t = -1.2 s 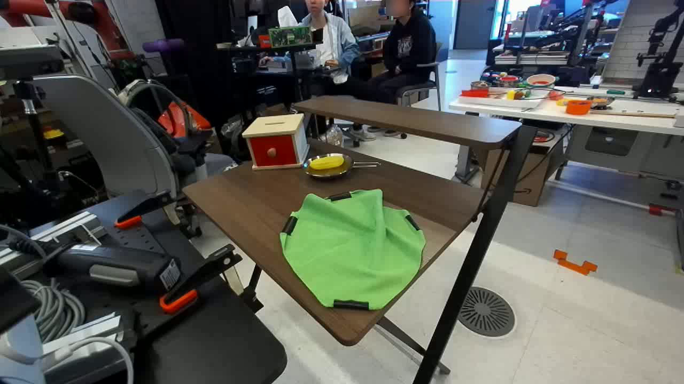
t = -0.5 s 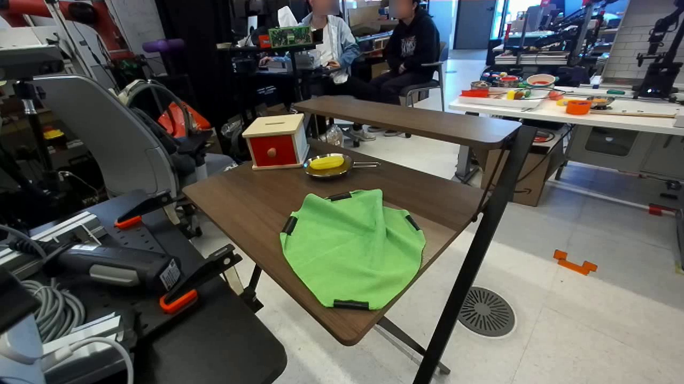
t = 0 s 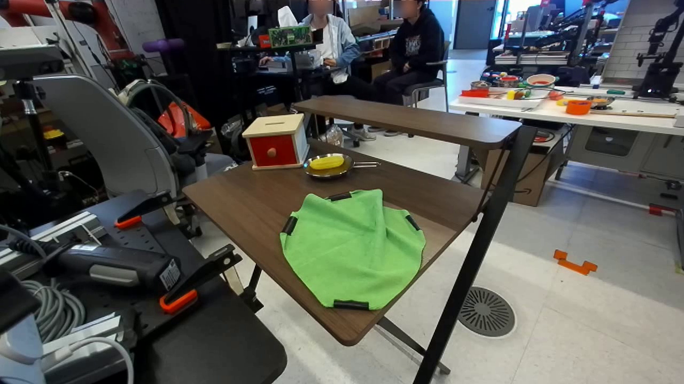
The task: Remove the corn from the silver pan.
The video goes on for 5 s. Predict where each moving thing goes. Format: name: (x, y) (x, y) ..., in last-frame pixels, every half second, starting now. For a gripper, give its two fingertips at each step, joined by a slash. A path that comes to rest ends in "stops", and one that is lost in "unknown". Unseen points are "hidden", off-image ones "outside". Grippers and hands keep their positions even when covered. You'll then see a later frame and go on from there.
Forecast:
yellow toy corn: (327, 162) (327, 162) (327, 162) (327, 162) (327, 162) (327, 162) (327, 162) (327, 162) (327, 160) (324, 140) (282, 123)
gripper: outside (269, 85)/(256, 77) (292, 143)/(284, 128) (315, 163)/(310, 146) (327, 158)/(321, 143) (328, 161)/(321, 145) (326, 168)/(322, 157) (328, 169)/(323, 155) (328, 168)/(326, 162) (329, 145)/(326, 141) (288, 126)/(281, 123)

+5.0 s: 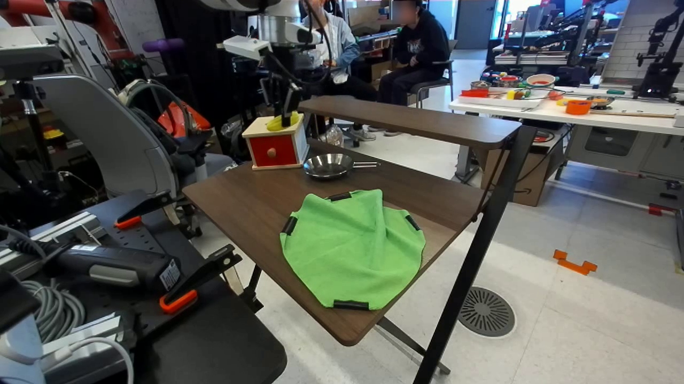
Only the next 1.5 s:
yellow toy corn: (282, 123) (236, 158) (231, 188) (243, 196)
gripper: (288, 126)/(281, 123) (236, 157)/(229, 155) (231, 194)/(227, 191) (252, 201)/(247, 196)

